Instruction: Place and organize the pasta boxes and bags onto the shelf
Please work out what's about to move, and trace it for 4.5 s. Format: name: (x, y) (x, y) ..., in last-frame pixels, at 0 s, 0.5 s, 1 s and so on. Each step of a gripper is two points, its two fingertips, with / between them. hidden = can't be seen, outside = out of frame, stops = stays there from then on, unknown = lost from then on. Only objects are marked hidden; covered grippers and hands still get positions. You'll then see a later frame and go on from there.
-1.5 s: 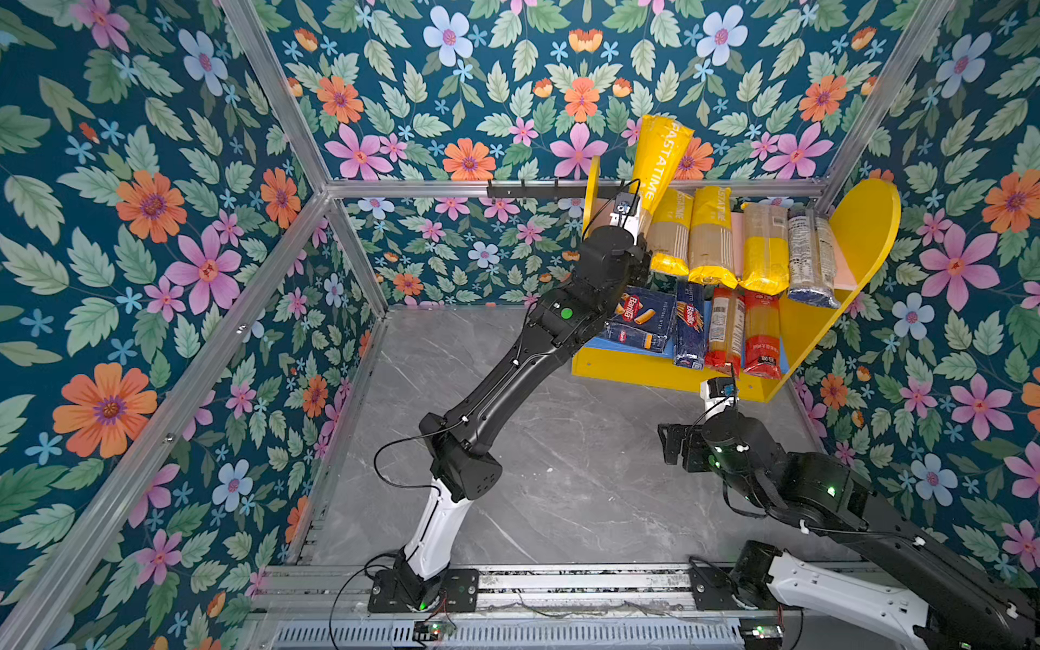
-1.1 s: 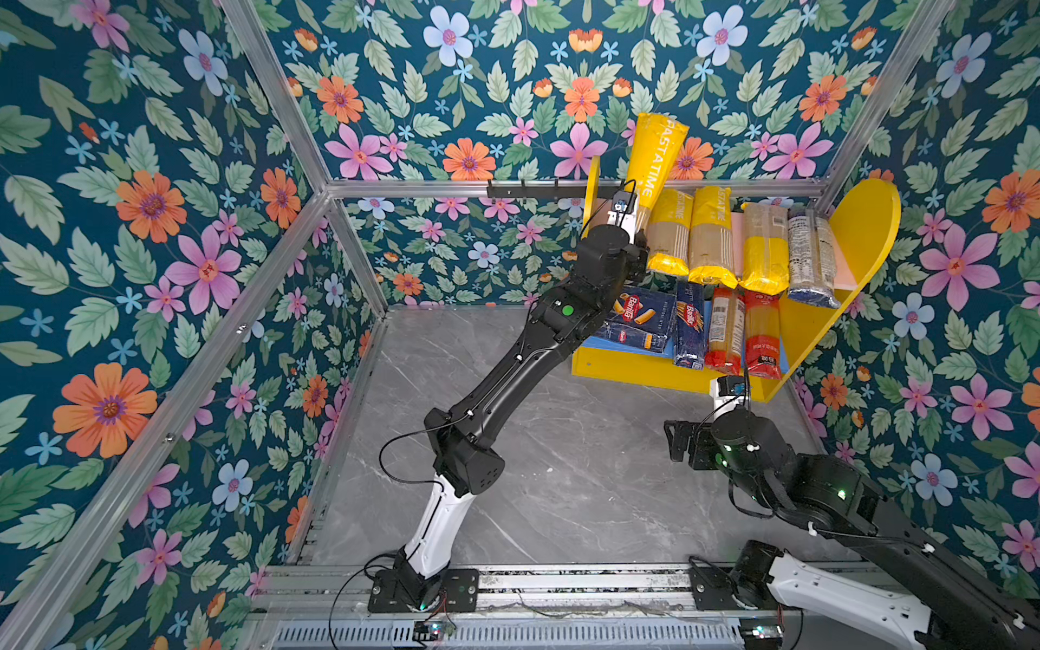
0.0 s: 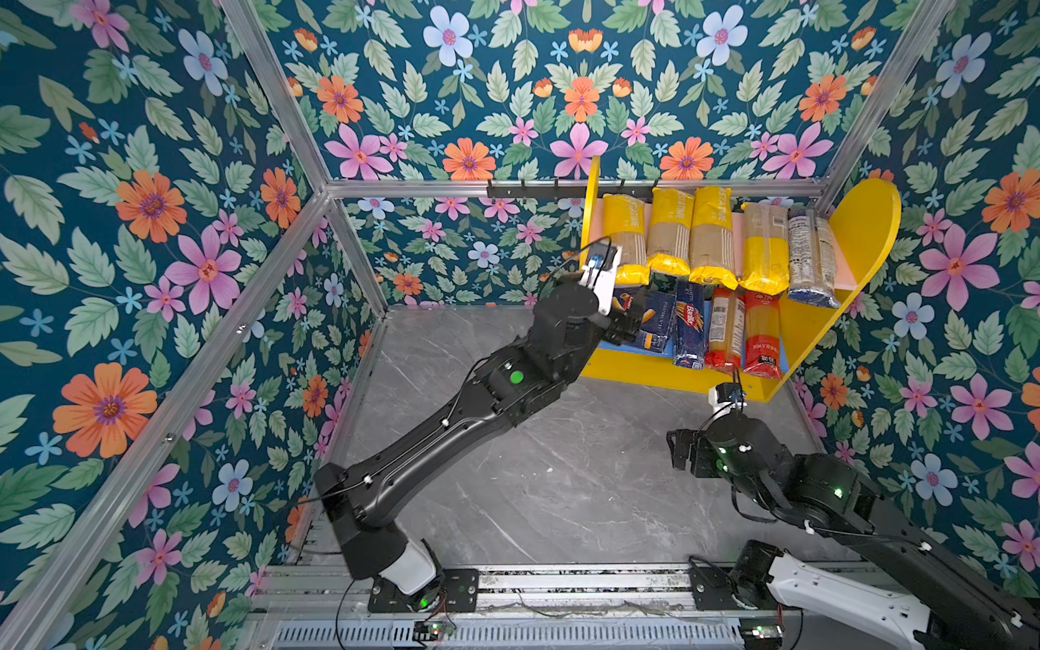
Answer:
robot's left gripper: (590, 275)/(639, 291) (488, 388)/(535, 391) (487, 388)/(531, 388) (440, 407)/(486, 400) (393, 408)/(436, 392) (386, 414)/(427, 399) (388, 414)/(428, 399) (398, 395)/(439, 385) stops
robot's right gripper: (667, 436)/(716, 437) (668, 443)/(715, 446) (677, 441)/(728, 445) (674, 427)/(722, 432) (665, 411)/(709, 416) (704, 393)/(747, 402) (707, 398)/(749, 409) (703, 394)/(744, 403) stops

